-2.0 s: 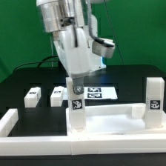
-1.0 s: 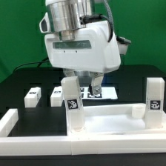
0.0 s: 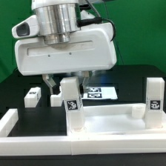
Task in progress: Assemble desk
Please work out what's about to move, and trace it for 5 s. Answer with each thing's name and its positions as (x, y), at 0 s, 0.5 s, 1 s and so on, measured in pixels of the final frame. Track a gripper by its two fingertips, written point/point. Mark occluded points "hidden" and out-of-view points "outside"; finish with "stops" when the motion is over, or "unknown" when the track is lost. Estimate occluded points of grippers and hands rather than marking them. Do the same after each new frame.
gripper: (56, 94)/(83, 93) (64, 94)/(75, 94) (71, 94)/(76, 97) (76, 94)/(76, 97) (70, 93)/(84, 97) (64, 95)/(88, 96) (57, 97)/(88, 95) (66, 96)/(79, 96) (71, 96)/(77, 99) (77, 96)/(77, 99) (73, 94)/(90, 99)

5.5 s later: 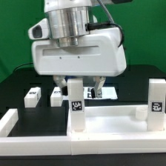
gripper: (67, 95)/(93, 97) (62, 96)/(90, 96) (70, 96)/(82, 97) (76, 96)/(81, 99) (84, 96)/(83, 100) (77, 93)/(92, 99) (70, 94)/(95, 97) (68, 95)/(88, 96) (75, 94)/(84, 97) (81, 95)/(80, 98) (78, 94)/(81, 99)

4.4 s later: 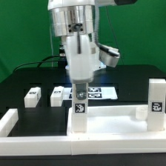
gripper: (80, 95)/(81, 98) (80, 95)/(80, 99) (71, 94)/(89, 99) (64, 96)/(95, 98) (71, 97)/(84, 98) (71, 96)/(80, 99) (78, 96)/(76, 99) (78, 94)/(79, 99) (69, 94)/(86, 98) (65, 97)/(95, 98) (72, 97)/(84, 98)

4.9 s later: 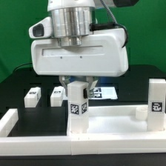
gripper: (73, 97)/(85, 98) (77, 96)/(84, 99) (82, 96)/(78, 101) (82, 96)/(77, 100) (85, 82)/(76, 89) (96, 71)/(88, 76) (111, 68)/(109, 73) (114, 70)/(113, 76) (107, 77)/(108, 83) (106, 95)/(107, 103) (117, 107)/(118, 118)

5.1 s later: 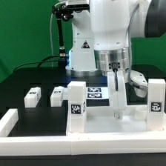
white desk leg: (77, 107) (77, 107) (77, 106) (77, 106) (75, 107) (77, 106) (89, 106) (124, 104) (137, 100) (143, 96) (144, 91)
white desk leg: (156, 105) (156, 105) (155, 105) (155, 106) (154, 104) (141, 96) (139, 91) (134, 83) (124, 80) (107, 79) (91, 79)
white desk top: (116, 122) (116, 122) (116, 122) (116, 122) (114, 121) (103, 118) (101, 116) (106, 116) (112, 115) (110, 115) (106, 115)
gripper: (119, 107)/(121, 118) (122, 110)/(123, 119) (123, 113)/(123, 115) (123, 113)/(123, 115) (121, 113)/(122, 114) (94, 104)/(96, 105) (90, 103)/(92, 104) (85, 106)/(87, 106) (80, 108)/(82, 108) (75, 112)/(77, 112) (74, 115)/(76, 114)

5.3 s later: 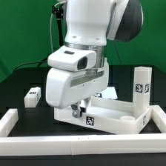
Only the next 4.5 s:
white desk leg: (142, 88) (135, 87) (143, 88) (142, 87) (143, 88) (143, 88) (143, 89) stops
white desk leg: (83, 79) (75, 79) (77, 82) (77, 81) (77, 85) (78, 88) (78, 91) stops
white desk top: (103, 114) (98, 114) (106, 117) (105, 117) (109, 119) (114, 121) (116, 122) stops
gripper: (78, 116)/(79, 116) (76, 116)/(77, 115) (88, 118)/(89, 118) (86, 119)/(87, 118) (90, 130)/(90, 130) (101, 128)/(101, 127) (103, 132)/(103, 131) (100, 133)/(101, 131) (99, 136)/(100, 128) (98, 136)/(100, 128)

